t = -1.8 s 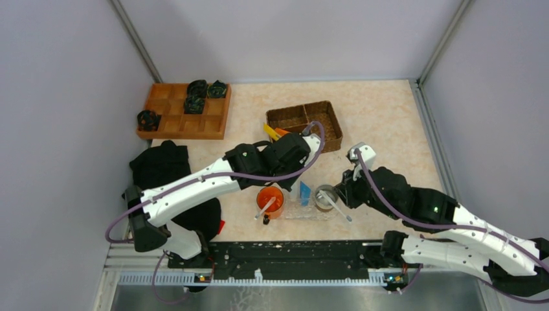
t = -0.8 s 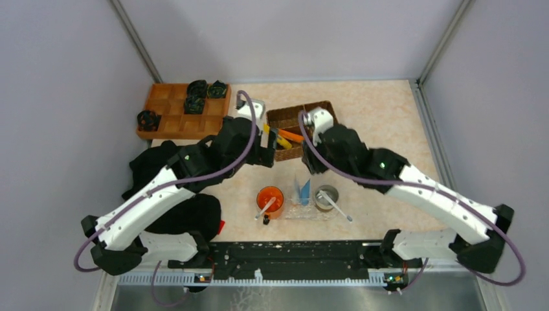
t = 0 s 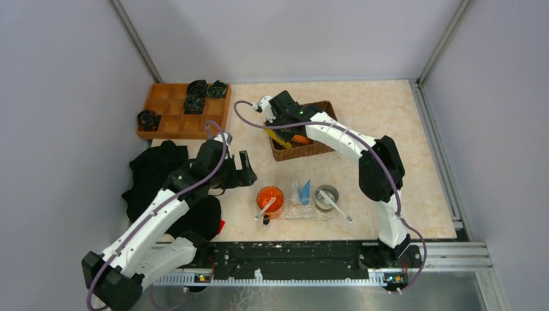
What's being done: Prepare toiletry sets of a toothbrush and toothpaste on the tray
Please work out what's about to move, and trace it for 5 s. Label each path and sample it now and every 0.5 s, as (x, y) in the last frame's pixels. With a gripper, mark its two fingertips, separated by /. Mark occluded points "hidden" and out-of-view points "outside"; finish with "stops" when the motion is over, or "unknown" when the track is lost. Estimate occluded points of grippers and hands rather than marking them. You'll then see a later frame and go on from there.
orange toothpaste tube: (293, 136) (294, 136) (295, 137) (294, 137) (302, 135) (303, 130) (301, 123) (307, 151) (313, 181) (309, 200) (306, 198)
right gripper: (273, 126)/(282, 138) (276, 127)/(283, 135) (279, 128)/(284, 133) (284, 125)/(287, 129) (298, 124)/(300, 127) (302, 118)/(305, 122) (304, 110)/(306, 115) (312, 138)/(314, 142) (318, 167)/(320, 170) (313, 186)/(315, 189) (310, 186)/(312, 190)

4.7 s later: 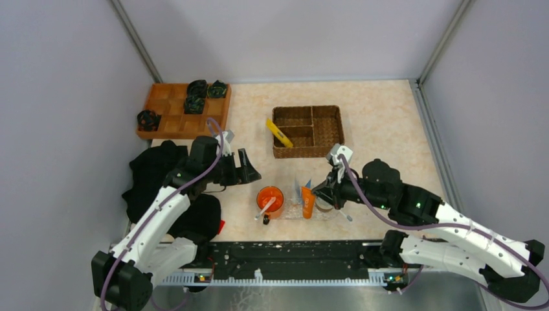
left gripper: (262, 177)/(244, 149) (262, 177)/(244, 149) (262, 177)/(244, 149) (262, 177)/(244, 149) (262, 177)/(244, 149) (262, 178)/(244, 149) (262, 178)/(244, 149) (262, 178)/(244, 149) (266, 162)/(248, 133) (272, 139)/(261, 111) (271, 133)/(264, 113)
right gripper: (311, 189)/(313, 192) (309, 184)/(311, 187) (310, 182)/(311, 185) (310, 183)/(312, 186) (309, 187)/(311, 190) (308, 191)/(310, 195) (307, 194)/(308, 197) (306, 195)/(309, 199) (311, 190)/(325, 207) (320, 191)/(337, 209) (321, 191)/(339, 209)

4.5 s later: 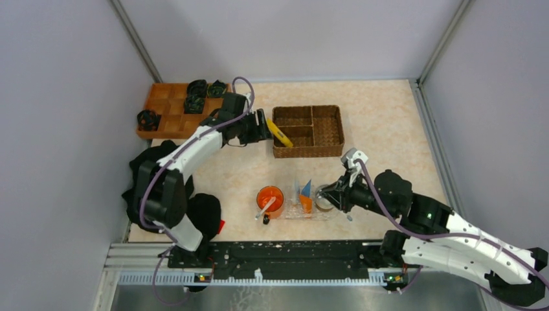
yellow toothpaste tube: (279, 133) (279, 133) (279, 133) (278, 132) (274, 131) (269, 166) (277, 199) (286, 197) (291, 196) (292, 199) (291, 203)
left gripper: (272, 137)/(262, 109) (271, 133)/(264, 113) (271, 128)/(267, 116) (270, 122)/(269, 118) (266, 122)/(267, 118) (261, 157)/(262, 153) (271, 188)/(272, 183) (282, 188)/(284, 183) (289, 188)/(291, 183) (290, 192)/(292, 188) (289, 198)/(292, 193)
right gripper: (321, 191)/(338, 209) (321, 191)/(339, 209) (320, 191)/(339, 209) (320, 192)/(340, 210) (320, 189)/(339, 208) (320, 178)/(336, 198) (321, 175)/(335, 195) (326, 176)/(340, 196) (329, 178)/(344, 198) stops

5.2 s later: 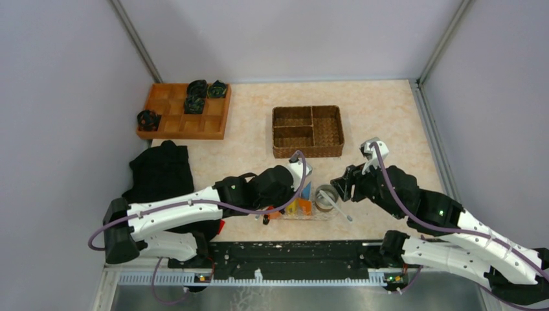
left gripper: (290, 200)/(293, 196) (290, 200)/(293, 196) (279, 202)/(292, 182) (266, 209)/(273, 181) (255, 193)/(256, 162) (252, 184)/(242, 156) (255, 205)/(236, 177) (254, 230)/(230, 197) (251, 244)/(226, 211) (249, 245)/(228, 214) (255, 240)/(236, 208)
right gripper: (330, 181)/(345, 201) (330, 182)/(345, 202) (329, 183)/(344, 203) (317, 187)/(329, 206) (314, 178)/(325, 193) (329, 173)/(342, 187) (345, 193)/(359, 205) (354, 215)/(367, 224) (358, 223)/(370, 231) (356, 222)/(368, 229) (353, 219)/(363, 227)

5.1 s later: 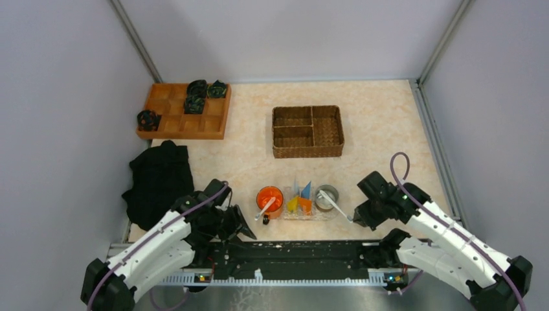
orange toothpaste tube: (305, 205) (305, 205) (305, 205) (305, 205) (305, 205) (305, 205) (306, 204) (308, 200) (309, 199) (310, 195) (311, 191)
yellow toothpaste tube: (293, 204) (293, 204) (293, 204) (293, 204) (293, 204) (293, 204) (293, 203) (295, 200) (296, 198) (297, 194) (297, 190)
blue toothpaste tube: (306, 192) (306, 192) (306, 192) (306, 192) (306, 192) (306, 192) (306, 190) (307, 187) (307, 186) (309, 182) (310, 179)
white toothpaste tube: (296, 191) (296, 191) (296, 191) (296, 191) (296, 191) (296, 191) (296, 190) (298, 186) (298, 183) (298, 180) (300, 177)
clear tray with tube holder: (298, 205) (298, 205) (298, 205) (298, 205) (298, 205) (298, 205) (299, 204) (300, 201) (301, 199) (302, 195) (303, 192)
orange mug: (270, 202) (270, 202) (270, 202) (270, 202) (270, 202) (270, 202) (270, 201) (272, 199) (273, 194) (274, 190) (275, 185)
grey metal cup: (325, 198) (325, 198) (325, 198) (325, 198) (325, 198) (325, 198) (325, 196) (326, 192) (326, 189) (328, 186) (329, 184)
pale pink toothbrush: (265, 208) (265, 208) (265, 208) (265, 208) (265, 208) (265, 208) (266, 208) (268, 205) (268, 201) (270, 197) (270, 192)
white toothbrush: (335, 206) (335, 206) (335, 206) (335, 206) (335, 206) (335, 206) (336, 205) (338, 199) (338, 196) (339, 192) (339, 192)
left gripper: (256, 239)/(238, 206) (252, 240)/(261, 230) (253, 240)/(261, 231) (257, 233)/(263, 227) (261, 227)/(265, 224) (265, 226)/(268, 222) (267, 225)/(270, 221) (269, 223)/(272, 218) (269, 219)/(272, 213) (271, 215)/(274, 209) (270, 209)/(274, 204)
right gripper: (353, 218)/(362, 227) (347, 221)/(356, 228) (341, 225)/(351, 229) (339, 224)/(348, 228) (336, 222)/(344, 227) (334, 219)/(340, 223) (334, 217)/(339, 220) (332, 212)/(338, 216) (331, 211)/(337, 214) stops

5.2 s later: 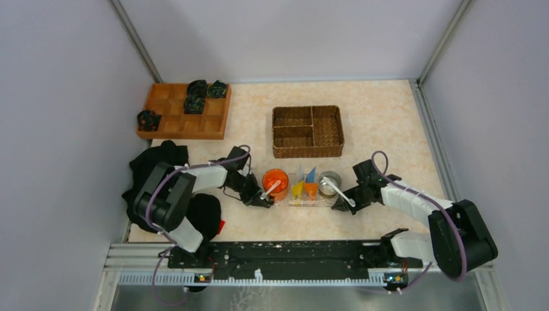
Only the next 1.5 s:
left gripper: (270, 207)/(274, 202) (253, 205)/(252, 192) (243, 170)/(248, 161) (244, 148)/(217, 132)
right gripper: (331, 207)/(337, 210) (356, 203)/(364, 210) (381, 161)/(396, 181) (374, 146)/(397, 168)

